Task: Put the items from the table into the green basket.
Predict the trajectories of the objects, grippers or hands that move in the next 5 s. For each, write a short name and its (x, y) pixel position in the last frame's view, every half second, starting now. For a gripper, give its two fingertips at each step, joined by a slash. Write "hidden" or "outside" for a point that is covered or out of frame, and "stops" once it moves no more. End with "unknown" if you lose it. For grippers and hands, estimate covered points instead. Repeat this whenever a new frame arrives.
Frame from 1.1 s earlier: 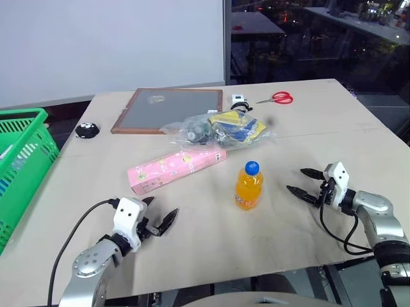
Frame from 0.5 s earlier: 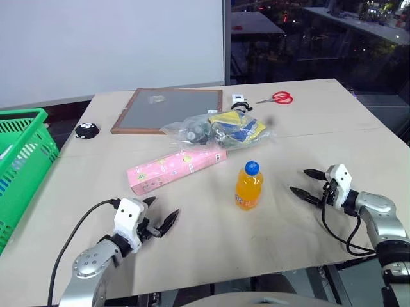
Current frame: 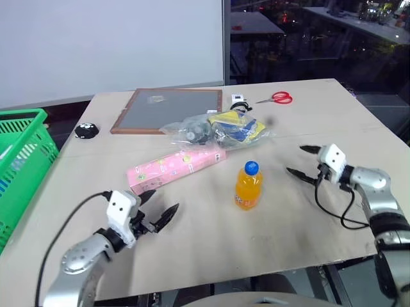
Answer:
clear plastic bag with yellow and blue print: (219, 130) (220, 129) (221, 128) (227, 120) (318, 97) (336, 129) (343, 149) (347, 156) (348, 160) (343, 158) (336, 155)
orange drink bottle with blue cap: (249, 187) (251, 187) (253, 188) (255, 188) (250, 189) (234, 187) (235, 186) (239, 186) (240, 185) (230, 168) (186, 99)
long pink box: (177, 168) (179, 167) (182, 166) (184, 164) (179, 167) (161, 177) (161, 175) (165, 172) (166, 170) (164, 171) (163, 171)
left gripper: (156, 189)/(179, 203) (153, 173)/(177, 190) (152, 160)/(176, 179) (155, 144)/(180, 165) (183, 114)/(203, 139) (202, 112)/(217, 135) (209, 133)/(222, 157) (217, 158)/(229, 184) (228, 173)/(238, 198) (229, 157)/(240, 177) (181, 91)/(198, 106)
right gripper: (286, 168)/(299, 146) (274, 153)/(284, 134) (265, 144)/(273, 130) (262, 109)/(265, 104) (338, 67)/(341, 61) outside outside outside (298, 207)/(303, 179) (297, 201)/(300, 169) (288, 176)/(294, 143)

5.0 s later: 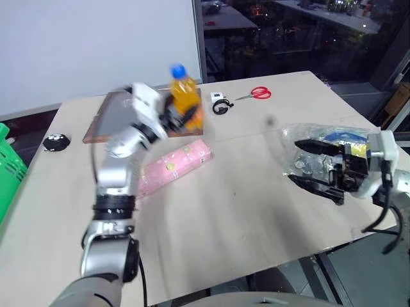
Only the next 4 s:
clear plastic bag with yellow and blue print: (336, 155) (357, 164) (368, 175) (364, 173) (358, 163) (356, 162) (357, 166) (359, 170) (361, 175)
orange drink bottle with blue cap: (186, 99) (35, 74) hidden (10, 208) hidden hidden hidden hidden (6, 207)
long pink box: (163, 171) (172, 167) (191, 161) (187, 162) (179, 164) (177, 165) (126, 154) (64, 141) (1, 128)
left gripper: (181, 91)/(198, 106) (27, 74)/(52, 76) outside (43, 127)/(71, 132) (162, 154)/(175, 175) (164, 160)/(176, 178) outside outside outside
right gripper: (288, 176)/(294, 143) (256, 154)/(260, 122) (252, 155)/(256, 125) (257, 156)/(262, 126) (267, 160)/(274, 133) (269, 160)/(277, 134) (269, 158)/(276, 131) (269, 156)/(274, 128) (269, 154)/(272, 125)

